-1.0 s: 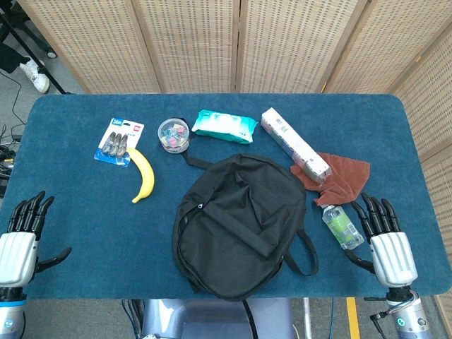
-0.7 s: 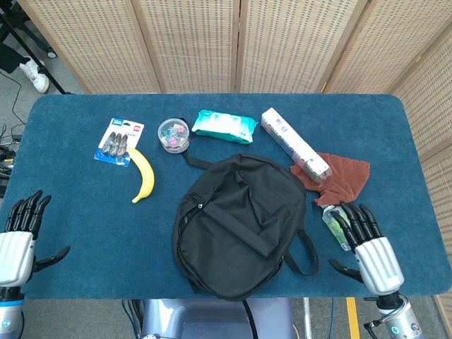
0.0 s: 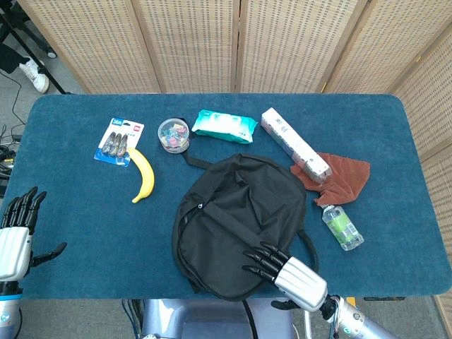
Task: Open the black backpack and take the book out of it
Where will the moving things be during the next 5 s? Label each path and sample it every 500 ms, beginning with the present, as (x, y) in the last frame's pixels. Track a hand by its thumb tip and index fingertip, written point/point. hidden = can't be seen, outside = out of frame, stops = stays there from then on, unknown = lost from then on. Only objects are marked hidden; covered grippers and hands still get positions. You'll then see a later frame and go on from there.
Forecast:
left robot hand: (66, 243)/(47, 192) (66, 242)/(45, 191) (66, 242)/(46, 191) (67, 242)/(47, 191) (72, 243)/(55, 193) (98, 249)/(93, 201) (128, 264)/(137, 222) (155, 277)/(173, 241) (190, 277)/(216, 247) (211, 265)/(237, 242) (220, 259)/(241, 237)
right robot hand: (271, 303)/(242, 268) (256, 307)/(225, 279) (244, 299)/(227, 282) (241, 292)/(230, 279) (237, 281)/(230, 269) (233, 255)/(225, 240) (233, 232)/(225, 211) (233, 215)/(225, 196) (221, 212)/(214, 196) (218, 211)/(210, 195) (221, 209)/(213, 193)

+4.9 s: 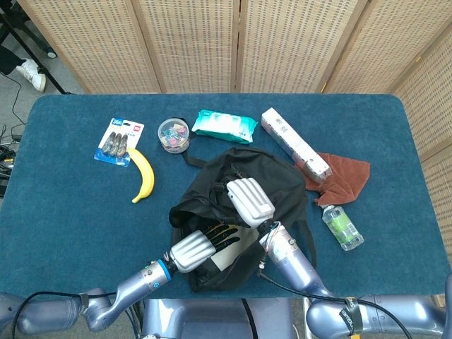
black backpack: (239, 217) (239, 217) (237, 212) (237, 212) (236, 213) (227, 215) (217, 219) (214, 220) stops
white and yellow book: (234, 236) (234, 234) (235, 229) (234, 225) (233, 224) (227, 226) (206, 226) (199, 224) (169, 201) (123, 178) (105, 161)
left robot hand: (219, 261)/(240, 239) (223, 255)/(243, 232) (226, 250)/(245, 228) (227, 248)/(246, 228) (226, 247)/(241, 233) (214, 245)/(229, 233) (180, 240)/(198, 231) (166, 235)/(186, 227) (129, 209)/(153, 203) (88, 180)/(110, 174) (79, 167)/(90, 146)
right robot hand: (221, 209)/(213, 193) (222, 208)/(214, 191) (223, 208)/(215, 192) (226, 206)/(218, 190) (227, 205)/(218, 189) (232, 202)/(223, 186) (243, 200)/(234, 184) (254, 202)/(245, 185) (262, 206)/(254, 189) (267, 208)/(259, 191) (268, 217)/(259, 190)

